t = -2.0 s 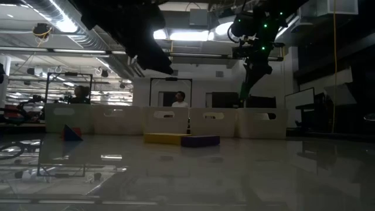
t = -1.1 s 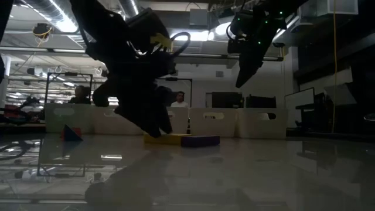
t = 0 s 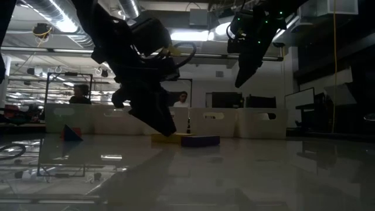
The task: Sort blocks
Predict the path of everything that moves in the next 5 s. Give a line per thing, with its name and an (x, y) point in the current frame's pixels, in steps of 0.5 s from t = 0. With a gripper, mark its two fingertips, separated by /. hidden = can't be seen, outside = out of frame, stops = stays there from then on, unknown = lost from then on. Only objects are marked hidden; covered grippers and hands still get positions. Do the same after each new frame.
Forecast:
yellow rectangular block: (169, 139) (168, 139) (159, 136) (166, 126) (190, 87) (201, 84) (213, 116) hidden hidden hidden hidden
purple rectangular block: (200, 141) (200, 141) (200, 141) (200, 141) (200, 141) (200, 141) (200, 141) (200, 141) (199, 142) (180, 121) (165, 104)
robot's left gripper: (174, 132)/(169, 135) (168, 133)/(161, 135) (161, 138)/(153, 141) (162, 136)/(161, 137) (195, 84)/(195, 84) (202, 80)/(203, 80) (210, 93)/(213, 93) (198, 81)/(202, 82) (168, 77)/(169, 76) (109, 97)/(109, 95) (81, 101)/(79, 99)
robot's right gripper: (236, 86)/(236, 87) (231, 84)/(232, 85) (231, 84)/(232, 85) (231, 83)/(232, 85) (226, 66)/(221, 72) (223, 52)/(213, 57) (217, 93)/(205, 96) (212, 117)/(201, 118) (212, 150)/(199, 148) (197, 138)/(191, 137) (172, 94)/(169, 90)

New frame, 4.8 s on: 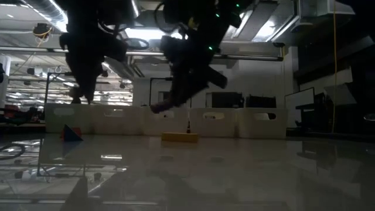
blue triangular block: (71, 134) (71, 134) (71, 134) (71, 134) (71, 134) (71, 134) (71, 134) (85, 129) (106, 103) (110, 86) (94, 84)
robot's left gripper: (92, 100)/(90, 98) (71, 98)/(68, 96) (66, 97)/(61, 95) (72, 113)/(58, 114) (77, 127)/(57, 132) (81, 131)/(61, 137) (75, 138)/(63, 142) (81, 137)/(76, 139) (107, 115)/(106, 117) (115, 79)/(116, 80) (90, 84)/(91, 85)
robot's right gripper: (177, 109)/(172, 104) (171, 89)/(170, 84) (173, 92)/(172, 88) (172, 92)/(171, 87) (172, 91)/(171, 87) (172, 91)/(171, 87) (172, 92)/(171, 87) (181, 82)/(180, 77) (191, 63)/(190, 60) (214, 69)/(210, 72) (217, 92)/(213, 97)

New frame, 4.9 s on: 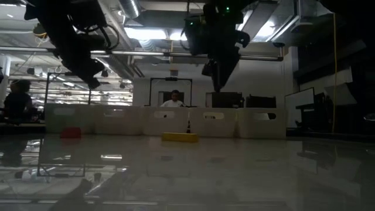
robot's left gripper: (92, 83)/(94, 84) (83, 85)/(88, 88) (85, 90)/(91, 94) (87, 95)/(93, 97) (88, 95)/(93, 98) (90, 99)/(94, 99) (85, 98)/(89, 95) (78, 96)/(79, 91) (71, 107)/(70, 105) (73, 124)/(70, 126) (73, 134)/(69, 136)
robot's right gripper: (222, 85)/(218, 90) (198, 107)/(198, 110) (185, 120)/(187, 120) (181, 130)/(186, 130) (182, 143)/(187, 142) (179, 135)/(181, 134) (187, 93)/(188, 92) (214, 94)/(215, 91) (215, 97)/(217, 93) (213, 97)/(215, 95) (212, 97)/(214, 95)

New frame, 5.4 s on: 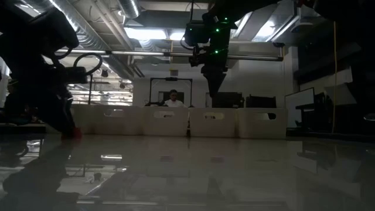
robot's left gripper: (72, 136)/(69, 139) (85, 130)/(84, 131) (90, 127)/(86, 130) (77, 136)/(78, 133) (59, 143)/(66, 140) (68, 137)/(79, 130) (75, 131)/(79, 126) (87, 122)/(81, 121) (84, 123)/(72, 125) (87, 125)/(76, 126) (87, 125)/(72, 128)

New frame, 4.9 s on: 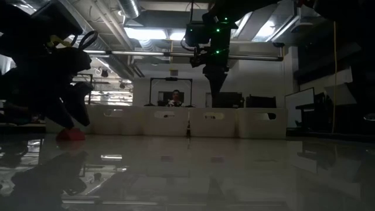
red triangular block: (71, 134) (71, 134) (71, 134) (72, 134) (78, 131) (84, 129) (95, 121) (130, 91) (139, 83) (128, 92) hidden
robot's left gripper: (87, 126)/(72, 128) (86, 126)/(71, 128) (86, 126)/(71, 128) (86, 127)/(71, 128) (84, 136)/(68, 139) (81, 139)/(71, 141) (103, 124)/(97, 125) (138, 91)/(137, 93) (145, 81)/(147, 82) (131, 92)/(135, 93) (129, 84)/(136, 83)
robot's right gripper: (214, 98)/(216, 96) (216, 97)/(218, 95) (217, 31)/(218, 36) (243, 10)/(242, 18) (257, 49)/(256, 57) (270, 66)/(266, 75) (271, 54)/(266, 63) (282, 34)/(274, 44) (283, 43)/(278, 51) (280, 62)/(278, 69) (282, 66)/(281, 72)

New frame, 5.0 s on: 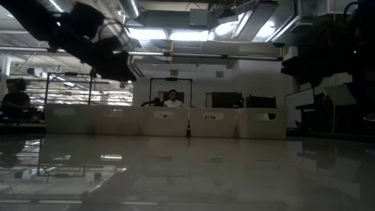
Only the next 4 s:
robot's left gripper: (129, 84)/(136, 83) (117, 68)/(120, 62) (118, 57)/(115, 49) (108, 57)/(104, 49) (104, 62)/(100, 54) (105, 65)/(100, 59) stops
robot's right gripper: (282, 66)/(281, 72) (288, 59)/(287, 66) (288, 63)/(287, 70) (288, 64)/(287, 71) (288, 64)/(287, 70) (288, 69)/(288, 75) stops

